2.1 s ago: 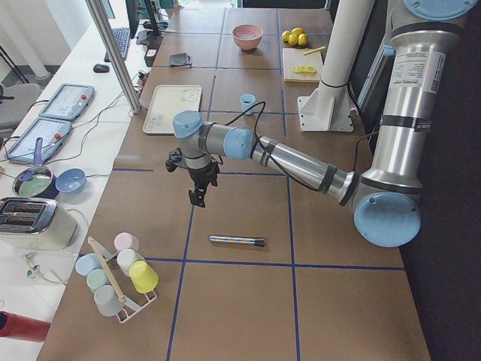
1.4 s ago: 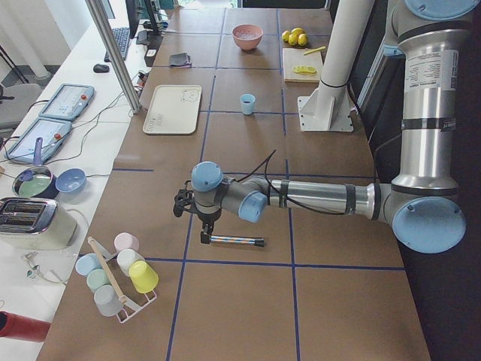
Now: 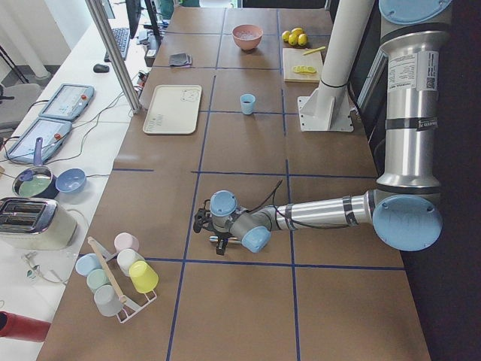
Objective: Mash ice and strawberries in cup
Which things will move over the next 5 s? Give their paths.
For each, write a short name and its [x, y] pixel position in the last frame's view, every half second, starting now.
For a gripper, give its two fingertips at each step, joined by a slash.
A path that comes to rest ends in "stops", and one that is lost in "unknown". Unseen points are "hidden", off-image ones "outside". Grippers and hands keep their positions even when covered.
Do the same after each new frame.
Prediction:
steel muddler with black tip: [237, 241] [233, 232] [228, 207] [218, 146] [208, 85] [217, 70] [232, 68] [244, 68] [246, 76] [248, 82] [250, 84]
robot's left gripper: [223, 250]/[228, 231] [223, 243]/[225, 236] [213, 210]/[215, 205] [195, 139]/[200, 135] [206, 92]/[211, 90] [222, 66]/[227, 65] [238, 54]/[244, 53] [241, 57]/[247, 57] [246, 64]/[252, 64] [247, 72]/[252, 72] [250, 73]/[255, 73]

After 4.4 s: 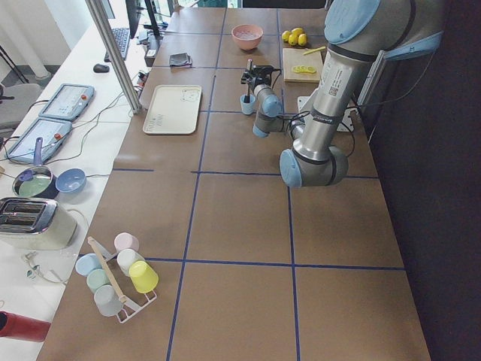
steel muddler with black tip: [248, 82] [249, 83] [251, 85] [251, 83] [248, 76] [250, 84] [253, 91] [240, 118] [223, 150] [224, 181] [228, 211]
robot's left gripper: [247, 70]/[252, 70] [249, 72]/[255, 72] [251, 75]/[256, 75] [250, 72]/[255, 72] [244, 62]/[249, 62] [244, 61]/[249, 60] [246, 78]/[251, 77] [231, 104]/[236, 103] [208, 147]/[213, 144] [204, 201]/[206, 195] [211, 238]/[212, 231]

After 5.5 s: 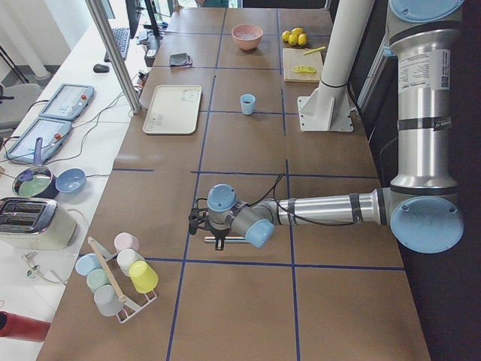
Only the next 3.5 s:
steel muddler with black tip: [232, 240] [236, 239] [241, 239] stops
robot's left gripper: [221, 244]/[221, 237] [229, 243]/[230, 237] [228, 247]/[232, 228] [223, 245]/[229, 223] [215, 259]/[223, 234] [217, 264]/[225, 237] [216, 267]/[223, 239] [217, 270]/[225, 242]

